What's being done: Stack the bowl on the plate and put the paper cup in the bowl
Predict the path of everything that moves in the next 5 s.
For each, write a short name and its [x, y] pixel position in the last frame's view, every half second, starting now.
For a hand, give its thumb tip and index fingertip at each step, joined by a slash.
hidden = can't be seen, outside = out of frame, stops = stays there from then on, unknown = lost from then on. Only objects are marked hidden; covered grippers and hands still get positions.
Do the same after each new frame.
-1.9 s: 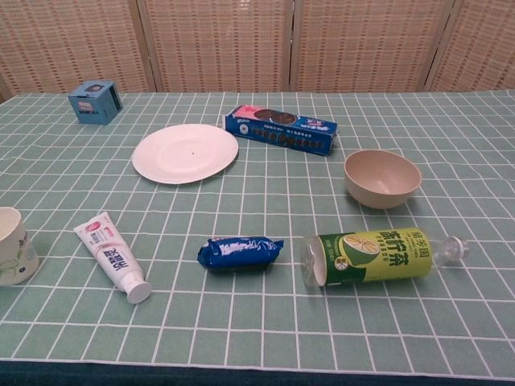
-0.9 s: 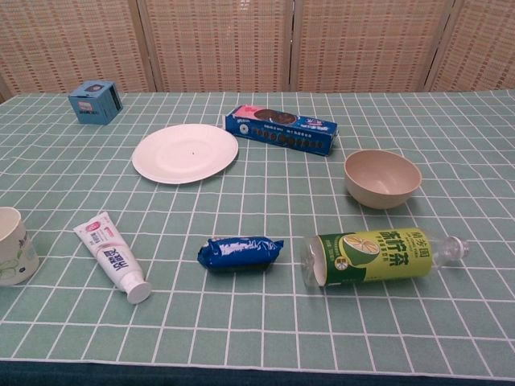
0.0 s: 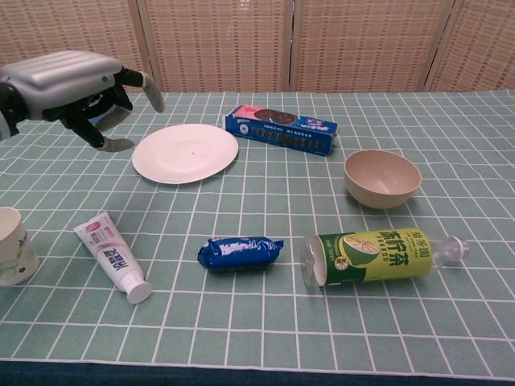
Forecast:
white plate: [185, 154] [185, 154] [185, 154] [185, 153] [186, 153] [187, 151] [190, 148] [196, 147] [211, 159] [238, 186] [243, 195]
left robot hand: [132, 144]/[161, 109] [154, 169]/[167, 151] [159, 182]/[171, 166] [165, 186]/[175, 169] [168, 186]/[178, 170] [173, 185]/[181, 170] [180, 176]/[183, 167] [183, 168]/[182, 161] [190, 176]/[187, 170] [213, 212]/[212, 205] [207, 230]/[236, 193]

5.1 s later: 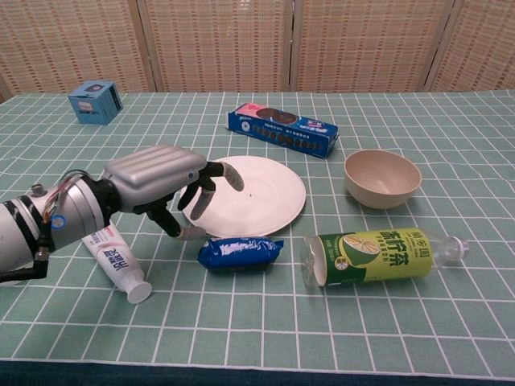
beige bowl: [382, 179] [382, 179] [382, 179] [382, 179] [382, 179] [382, 179] [378, 177] [381, 168] [317, 147] [243, 175] [246, 180]
left robot hand: [204, 232]/[241, 188] [150, 186]/[193, 119] [3, 123]/[30, 53] outside outside outside outside outside outside outside outside
right robot hand: outside outside outside outside [499, 187]/[459, 142] [440, 200]/[411, 165] [404, 196]/[395, 182] [400, 190]/[398, 179] [339, 167]/[335, 157] [265, 192]/[261, 183] [275, 190]/[260, 172]

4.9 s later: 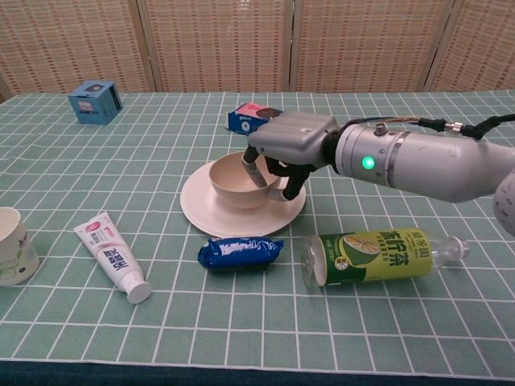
white patterned paper cup: [8, 246] [8, 246] [8, 246] [8, 246] [8, 246] [8, 246] [8, 246] [8, 245] [6, 239] [23, 208] [93, 153]
left robot hand: outside outside outside [0, 189]/[12, 138] [0, 208]/[28, 152] [0, 230]/[38, 173] [0, 244]/[52, 196] [1, 253]/[53, 215] [3, 255]/[39, 224] [25, 229]/[50, 203] [96, 171]/[123, 147]
right robot hand: [269, 194]/[263, 186] [300, 177]/[245, 118] [453, 133]/[406, 58] outside outside outside outside outside outside outside outside

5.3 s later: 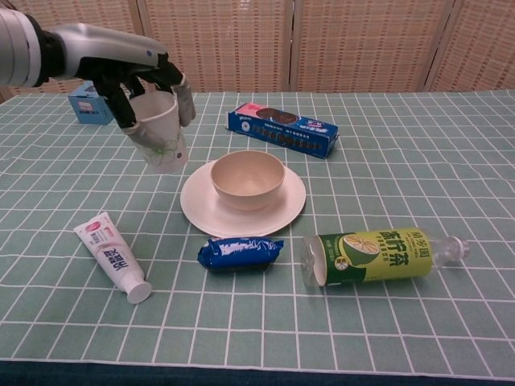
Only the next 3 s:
white patterned paper cup: [157, 132] [221, 139] [229, 147] [235, 162] [246, 167] stops
left robot hand: [158, 146]/[185, 124] [225, 153]/[249, 133] [237, 161]/[254, 142] [242, 175]/[259, 154] [255, 177]/[271, 153] [242, 160]/[264, 120] [183, 127]/[205, 81]

